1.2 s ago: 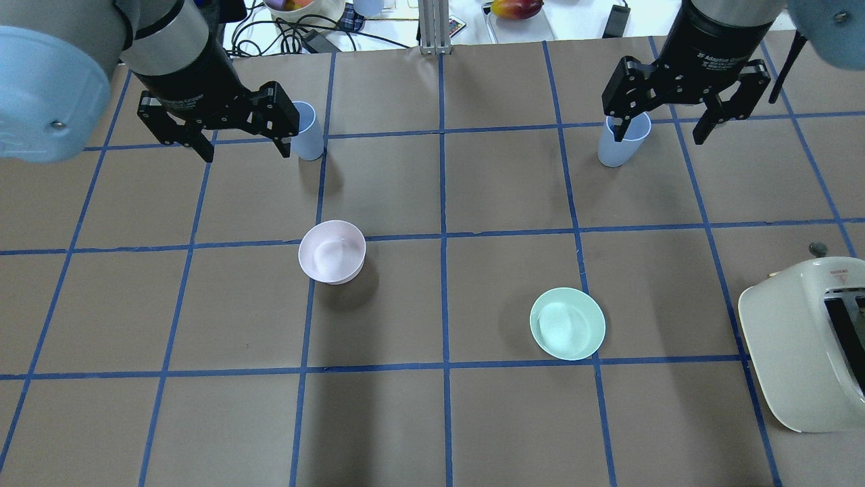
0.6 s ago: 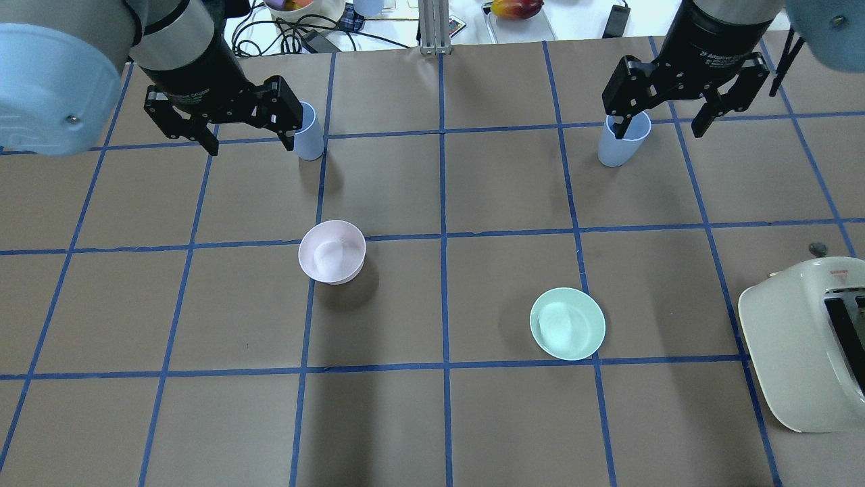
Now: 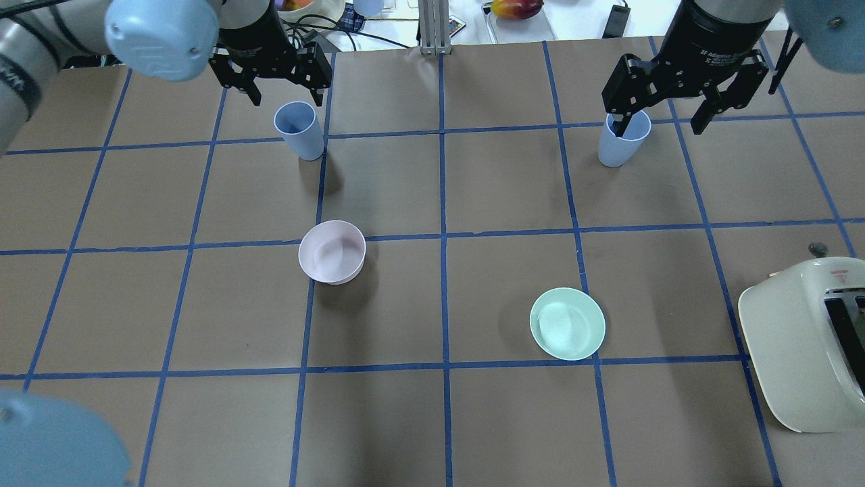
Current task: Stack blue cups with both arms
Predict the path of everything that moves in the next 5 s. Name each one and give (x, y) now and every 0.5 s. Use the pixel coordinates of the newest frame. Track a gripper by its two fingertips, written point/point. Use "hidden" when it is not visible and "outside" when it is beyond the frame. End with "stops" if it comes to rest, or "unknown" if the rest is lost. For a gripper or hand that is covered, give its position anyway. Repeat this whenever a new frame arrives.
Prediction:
blue cup: (301, 131) (301, 131) (300, 132) (303, 131) (370, 128) (430, 161) (441, 170) stops
blue cup: (623, 137) (623, 137) (623, 137) (623, 137) (623, 137) (623, 137) (623, 137) (623, 137) (625, 137) (576, 115) (518, 98)
robot's left gripper: (260, 101)/(316, 101) (286, 102)/(334, 105) (297, 124)/(337, 128) (310, 127)/(314, 128) (386, 120)/(389, 121) (454, 160)/(456, 161) (447, 163)/(465, 166) (396, 136)/(456, 143) (336, 196)/(407, 195) (268, 197)/(337, 192) (204, 175)/(275, 175)
robot's right gripper: (619, 132)/(690, 130) (624, 119)/(694, 118) (641, 92)/(704, 91) (634, 93)/(687, 91) (635, 112)/(684, 111) (640, 115)/(689, 116) (636, 122)/(684, 124) (631, 127)/(676, 129) (643, 135)/(654, 136) (628, 113)/(631, 113) (537, 97)/(540, 97)

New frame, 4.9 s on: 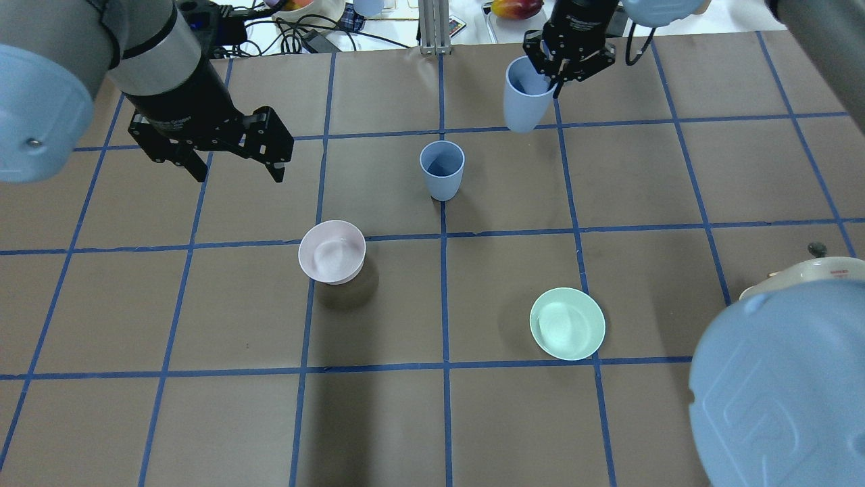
blue cup: (527, 95) (464, 115) (449, 127) (448, 130) (446, 132) (444, 140) (444, 154) stops
robot's left gripper: (209, 176)/(280, 176) (194, 172)/(267, 171) stops
robot's right gripper: (553, 95)/(556, 95) (480, 117)/(483, 118) (471, 127)/(474, 128) (470, 132)/(473, 132) (469, 133)/(472, 133) (459, 131)/(473, 135) (454, 112)/(503, 127) (509, 93)/(567, 99) (575, 110)/(639, 113) (593, 142)/(660, 144) (597, 142)/(665, 143)

